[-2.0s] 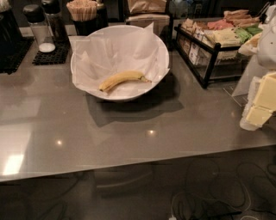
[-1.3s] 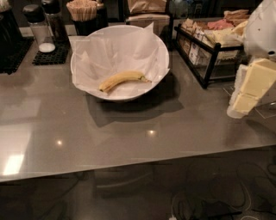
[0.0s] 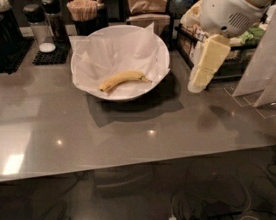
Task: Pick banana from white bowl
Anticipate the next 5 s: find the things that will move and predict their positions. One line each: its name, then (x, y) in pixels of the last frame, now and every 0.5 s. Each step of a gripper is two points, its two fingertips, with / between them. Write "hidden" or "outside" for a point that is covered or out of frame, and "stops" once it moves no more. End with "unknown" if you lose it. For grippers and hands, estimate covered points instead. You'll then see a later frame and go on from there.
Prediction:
robot gripper: (194, 90)/(183, 21) (174, 86)/(159, 22) (158, 80)/(140, 23) (147, 77)/(128, 24) (142, 77)/(126, 28) (138, 78)/(124, 31) (138, 80)/(125, 38) (133, 81)/(124, 48) (131, 84)/(123, 54) (129, 87)/(123, 60) (128, 89)/(123, 64)

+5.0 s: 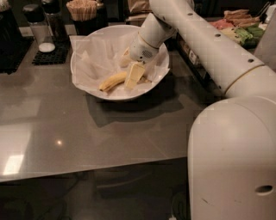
yellow banana: (123, 79) (123, 79) (123, 79) (123, 79) (123, 79) (123, 79) (122, 80) (121, 81) (121, 79) (124, 72) (129, 68)
robot gripper: (128, 89)/(123, 64) (128, 89)/(123, 65) (128, 88)/(123, 63) (127, 83)/(123, 60) (126, 84)/(123, 65) (126, 86)/(123, 70) (125, 83)/(123, 72) (125, 81)/(123, 73) (125, 79)/(123, 71) (127, 71)/(125, 61) (132, 68)/(129, 57)

